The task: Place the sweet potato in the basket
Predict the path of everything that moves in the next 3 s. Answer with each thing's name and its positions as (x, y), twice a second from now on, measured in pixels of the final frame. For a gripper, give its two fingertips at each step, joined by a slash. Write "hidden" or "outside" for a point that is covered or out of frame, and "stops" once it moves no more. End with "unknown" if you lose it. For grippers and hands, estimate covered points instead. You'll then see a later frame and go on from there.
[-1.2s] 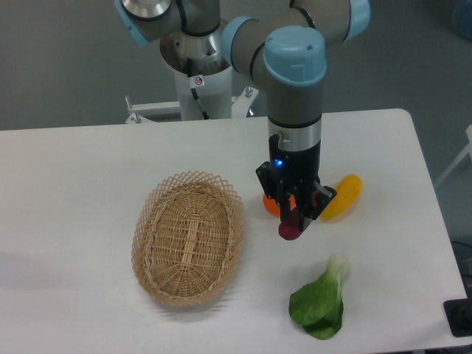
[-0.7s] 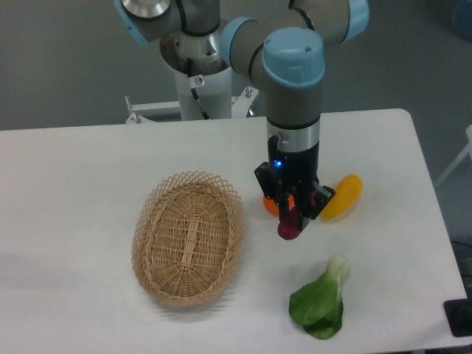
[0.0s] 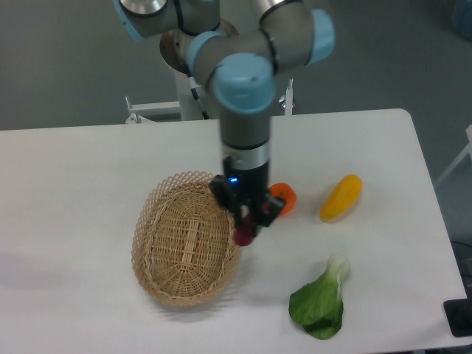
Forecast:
purple sweet potato: (254, 223) (193, 227) (183, 239) (191, 256) stops
gripper: (257, 233)/(238, 226) (195, 239)/(180, 231) (183, 244)/(169, 235) (193, 253)/(161, 233) (241, 237)/(197, 231) (321, 186)/(274, 180) (344, 154)/(301, 138)

